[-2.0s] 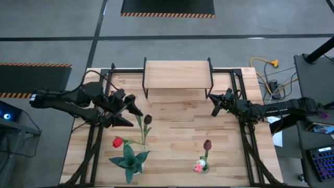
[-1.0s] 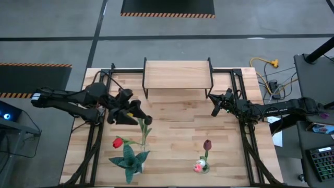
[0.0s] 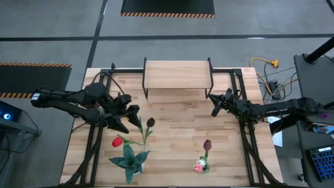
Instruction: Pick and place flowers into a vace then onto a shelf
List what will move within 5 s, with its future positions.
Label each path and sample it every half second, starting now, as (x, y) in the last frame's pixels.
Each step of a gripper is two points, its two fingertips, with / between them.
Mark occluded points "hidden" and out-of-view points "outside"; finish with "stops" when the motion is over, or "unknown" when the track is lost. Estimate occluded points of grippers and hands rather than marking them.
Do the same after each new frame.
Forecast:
yellow tulip: (137, 130) (138, 130) (140, 132) (140, 131) (140, 129) (140, 126) (140, 117) (145, 96) (145, 89) (149, 93) (152, 95)
robot's left gripper: (140, 126)/(128, 132) (142, 127)/(131, 134) (147, 129)/(138, 135) (146, 129)/(133, 135) (139, 127)/(121, 133) (131, 124)/(108, 131) (124, 114)/(98, 124) (124, 89)/(102, 107) (139, 83)/(127, 98) (149, 88)/(140, 103) (152, 89)/(143, 104)
robot's right gripper: (208, 95)/(208, 95) (208, 95)/(208, 95) (208, 95)/(208, 95) (208, 95)/(208, 95) (208, 95)/(208, 95) (208, 95)/(208, 95) (208, 96)/(208, 96) (208, 95)/(208, 95) (211, 87)/(211, 85) (197, 81)/(199, 74) (171, 92)/(172, 84)

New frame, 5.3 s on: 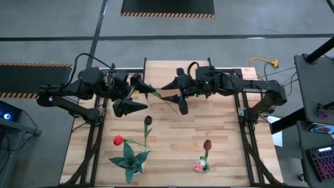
yellow tulip: (154, 96) (154, 96) (153, 97) (153, 99) (155, 101) (156, 90) (158, 77) (158, 72) (158, 75) (157, 71) (142, 62)
robot's left gripper: (154, 90)/(146, 105) (155, 91)/(147, 105) (155, 90)/(147, 105) (154, 89)/(146, 104) (150, 86)/(141, 102) (143, 75)/(141, 93) (157, 82)/(157, 100) (162, 78)/(165, 95) (161, 74)/(165, 87) (163, 80)/(163, 80) (149, 73)/(149, 73)
robot's right gripper: (162, 97)/(162, 89) (154, 100)/(155, 93) (153, 100)/(154, 94) (156, 99)/(156, 99) (160, 102)/(160, 102) (160, 93)/(160, 93) (159, 73)/(159, 73) (158, 74)/(158, 74) (158, 76)/(158, 76) (158, 75)/(158, 75) (166, 80)/(167, 73)

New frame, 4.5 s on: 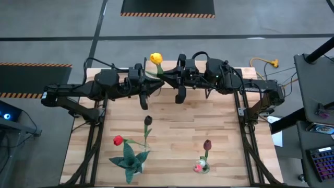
yellow tulip: (157, 71) (142, 62) (142, 96) (137, 107) (132, 117) (133, 122) (137, 125) (140, 128) (143, 129) (146, 131) (152, 133)
red tulip: (128, 142) (128, 142) (128, 142) (128, 142) (128, 142) (130, 142) (133, 142) (136, 141) (139, 141) (142, 141) (144, 141)
black tulip: (147, 132) (147, 132) (147, 132) (147, 132) (147, 132) (149, 132) (152, 132) (155, 132) (157, 132) (159, 131) (160, 131)
clear glass vase: (146, 149) (146, 149) (146, 149) (146, 149) (146, 149) (147, 149) (149, 149) (151, 149) (153, 149) (156, 149) (157, 149)
robot's left gripper: (163, 80)/(163, 80) (149, 73)/(149, 73) (145, 106)/(145, 106) (136, 124)/(136, 124) (135, 129)/(135, 129) (141, 134)/(141, 134) (143, 136)/(143, 136) (145, 136)/(145, 136) (151, 140)/(151, 140) (152, 139)/(152, 139) (156, 140)/(156, 140)
robot's right gripper: (158, 75)/(158, 75) (166, 80)/(167, 73) (180, 77)/(183, 68) (181, 77)/(184, 69) (181, 75)/(185, 66) stops

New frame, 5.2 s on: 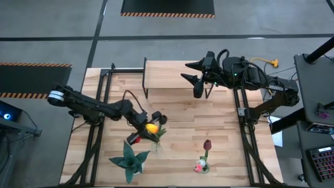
yellow tulip: (155, 134) (156, 135) (157, 136) (158, 137) (160, 140) (162, 143) (163, 143) (163, 141) (165, 128) (169, 108) (172, 88)
red tulip: (145, 140) (147, 141) (149, 142) (150, 142) (151, 141) (152, 139) (153, 139) (155, 139) (157, 140) stops
black tulip: (160, 131) (163, 131) (165, 131) (167, 130) (166, 127) (166, 124) stops
clear glass vase: (158, 149) (159, 149) (161, 148) (163, 148) (165, 145) (167, 143) (168, 142) stops
robot's left gripper: (159, 141)/(159, 141) (159, 142)/(159, 142) (160, 141)/(160, 141) (162, 145)/(161, 145) (163, 147)/(163, 147) (164, 148)/(164, 148) (165, 147)/(164, 147) (167, 145)/(166, 146) (167, 135)/(166, 135) (174, 100)/(174, 100) (175, 96)/(175, 96)
robot's right gripper: (181, 74)/(185, 66) (181, 74)/(185, 66) (181, 74)/(185, 66) (181, 74)/(185, 66) (181, 74)/(185, 66) (181, 74)/(185, 66) (181, 74)/(185, 66) (181, 74)/(185, 66) (183, 73)/(186, 65) (180, 86)/(180, 77) (179, 90)/(178, 78)

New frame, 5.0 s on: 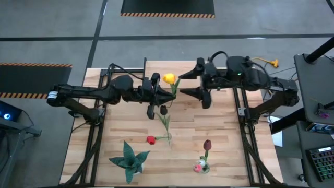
yellow tulip: (172, 88) (173, 86) (172, 83) (175, 81) (181, 91) (175, 115) (167, 126) (167, 127) (166, 124) (166, 126) (166, 128)
robot's left gripper: (175, 96)/(175, 96) (175, 94)/(175, 94) (175, 94)/(175, 94) (175, 92)/(174, 96) (158, 83)/(156, 93) (147, 84)/(146, 94) (145, 87)/(144, 97) (142, 85)/(140, 96) stops
robot's right gripper: (179, 90)/(178, 78) (174, 91)/(173, 79) (172, 85)/(172, 78) (174, 81)/(174, 81) (185, 93)/(184, 93) (171, 117)/(171, 117) (168, 124)/(168, 124) (167, 125)/(167, 125) (167, 119)/(167, 119) stops

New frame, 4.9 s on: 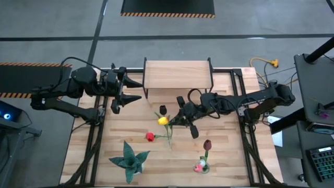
yellow tulip: (166, 129) (163, 127) (158, 127) stops
robot's left gripper: (142, 86)/(141, 96) (142, 86)/(141, 96) (141, 89)/(140, 99) (134, 97)/(133, 101) (132, 101)/(132, 105) (129, 105)/(129, 106) (128, 108)/(128, 108) (126, 106)/(126, 106) (124, 103)/(124, 103) (125, 102)/(125, 102) (127, 103)/(127, 103)
robot's right gripper: (169, 123)/(169, 123) (169, 124)/(167, 118) (193, 112)/(191, 104) (204, 106)/(203, 99) (194, 112)/(193, 106) (203, 118)/(200, 111) (197, 118)/(195, 113) (209, 119)/(206, 110) (227, 152)/(220, 141) (224, 168)/(217, 158) (210, 173)/(205, 162)

